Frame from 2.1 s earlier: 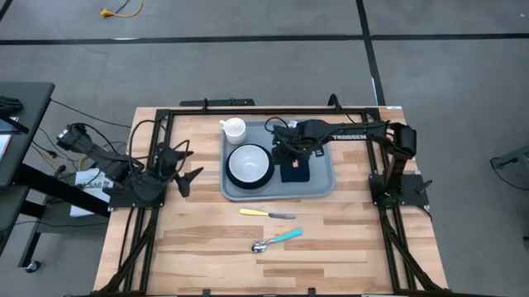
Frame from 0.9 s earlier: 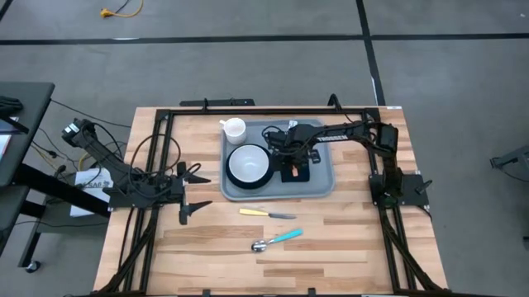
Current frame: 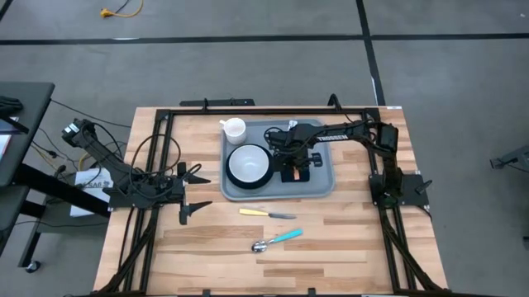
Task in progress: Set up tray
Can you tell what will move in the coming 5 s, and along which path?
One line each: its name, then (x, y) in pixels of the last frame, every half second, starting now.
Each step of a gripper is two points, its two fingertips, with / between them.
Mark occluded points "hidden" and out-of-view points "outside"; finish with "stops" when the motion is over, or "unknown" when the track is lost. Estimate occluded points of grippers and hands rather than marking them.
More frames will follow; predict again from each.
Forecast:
robot's left gripper: (211, 182)/(213, 202) (211, 182)/(213, 202) (211, 182)/(213, 202) (211, 182)/(213, 202) (211, 182)/(213, 202) (211, 184)/(212, 203) (212, 184)/(213, 203) (213, 186)/(214, 204) (219, 190)/(221, 208) (220, 192)/(223, 209) (226, 202)/(226, 220)
robot's right gripper: (293, 173)/(297, 173) (293, 172)/(297, 172) (293, 172)/(297, 172) (290, 171)/(300, 170) (290, 162)/(300, 160) (290, 203)/(296, 194) (287, 239)/(290, 231) (287, 237)/(289, 230) (295, 219)/(297, 213) (298, 206)/(297, 199) (296, 208)/(295, 200)

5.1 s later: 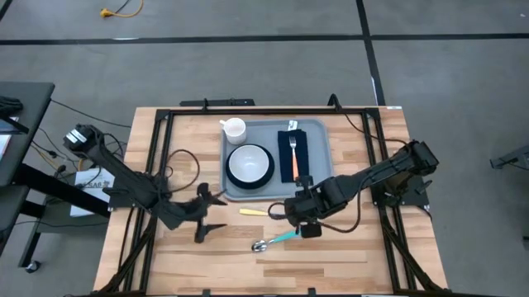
spoon with turquoise handle: (277, 240) (277, 240) (277, 240) (277, 240) (277, 240) (277, 240) (278, 238) (280, 236) (283, 233) (287, 224) (287, 212)
robot's left gripper: (228, 205)/(227, 224) (241, 222)/(237, 238) (247, 232)/(241, 242) (251, 241)/(243, 249) (258, 244)/(249, 251) (263, 245)/(253, 251) (261, 244)/(255, 248) (258, 246)/(257, 246) (260, 242)/(260, 242) (264, 237)/(264, 237) (266, 222)/(266, 222)
robot's right gripper: (298, 212)/(297, 205) (304, 227)/(303, 220) (310, 238)/(309, 230) (310, 240)/(309, 232) (310, 239)/(309, 231) (310, 239)/(309, 231) (310, 239)/(308, 231) (308, 240)/(307, 232) (302, 245)/(301, 237) (299, 238)/(299, 230) (294, 213)/(295, 205)

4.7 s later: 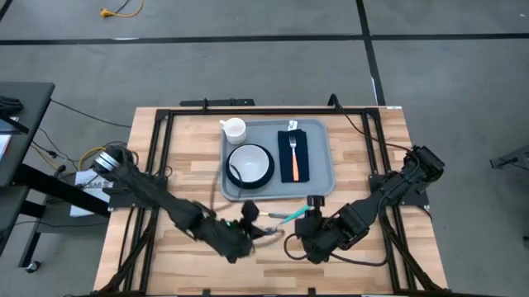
spoon with turquoise handle: (288, 219) (286, 207) (288, 202) (290, 196) (291, 193) (292, 191) (292, 189) (293, 192) stops
robot's left gripper: (265, 234)/(265, 234) (267, 219)/(267, 219) (273, 208)/(273, 208) (273, 207)/(273, 207) (274, 204)/(274, 204) (276, 203)/(276, 203) (275, 203)/(275, 203) (275, 203)/(275, 203) (275, 203)/(275, 203) (274, 209)/(274, 216) (255, 201)/(254, 212)
robot's right gripper: (301, 229)/(301, 221) (286, 217)/(287, 209) (287, 211)/(289, 206) (286, 207)/(287, 203) (284, 211)/(289, 198) (283, 197)/(288, 186) (282, 197)/(285, 191) (281, 195)/(283, 190) (280, 196)/(281, 195) stops

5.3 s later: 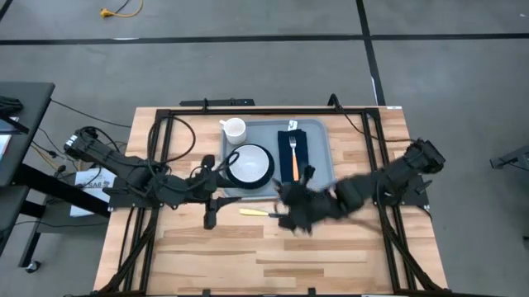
spoon with turquoise handle: (288, 191) (281, 174) (279, 160) (287, 153) (291, 159) (285, 161) stops
robot's left gripper: (242, 186)/(242, 197) (232, 195)/(231, 207) (206, 197)/(203, 208) (199, 193)/(196, 203) (201, 193)/(197, 204) stops
robot's right gripper: (276, 187)/(276, 187) (271, 161)/(271, 161) (270, 152)/(270, 152) (283, 146)/(283, 146) (287, 153)/(287, 153) (283, 155)/(283, 155) stops

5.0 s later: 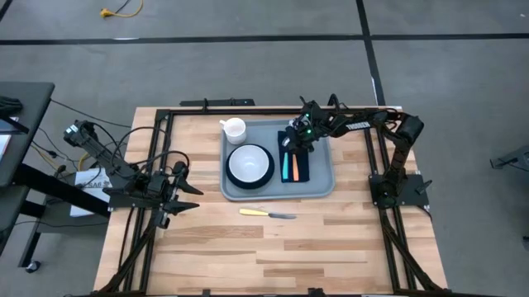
knife with yellow handle: (268, 214) (268, 214) (268, 214) (268, 214) (268, 214) (268, 214) (268, 214) (268, 214) (268, 214) (267, 218) (267, 225)
robot's left gripper: (203, 194)/(200, 204) (204, 195)/(200, 205) (204, 195)/(201, 205) (204, 195)/(201, 205) (209, 200)/(206, 210) (233, 210)/(232, 219) (257, 216)/(256, 225) (261, 209)/(260, 217) (256, 209)/(255, 217) (250, 211)/(250, 217) (250, 222)/(250, 225)
robot's right gripper: (282, 151)/(282, 151) (284, 152)/(284, 152) (283, 151)/(285, 151) (283, 151)/(285, 151) (286, 153)/(287, 153) (307, 160)/(309, 157) (312, 181)/(314, 177) (314, 200)/(315, 195) (314, 203)/(315, 198) (313, 203)/(314, 198) (305, 211)/(306, 207)

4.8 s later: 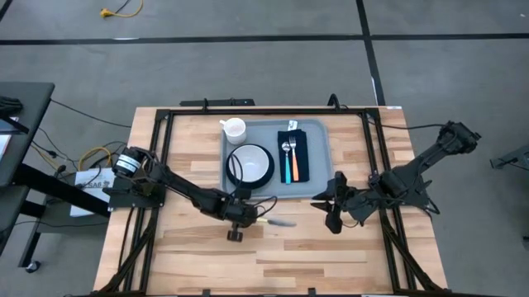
knife with yellow handle: (267, 220) (273, 232) (292, 250) (307, 269) (311, 256) (318, 231) (322, 226) stops
robot's left gripper: (250, 217)/(249, 221) (254, 227)/(254, 231) (274, 237)/(272, 241) (286, 255)/(283, 261) (286, 233)/(284, 239) (290, 218)/(289, 225) (293, 215)/(292, 222) stops
robot's right gripper: (311, 204)/(312, 200) (300, 222)/(300, 216) (327, 223)/(327, 216) (342, 222)/(344, 214) (342, 194)/(345, 187) (322, 216)/(323, 207) (309, 216)/(310, 195) (297, 230)/(298, 204) (294, 219)/(296, 200) (297, 217)/(300, 202) (302, 221)/(306, 204)

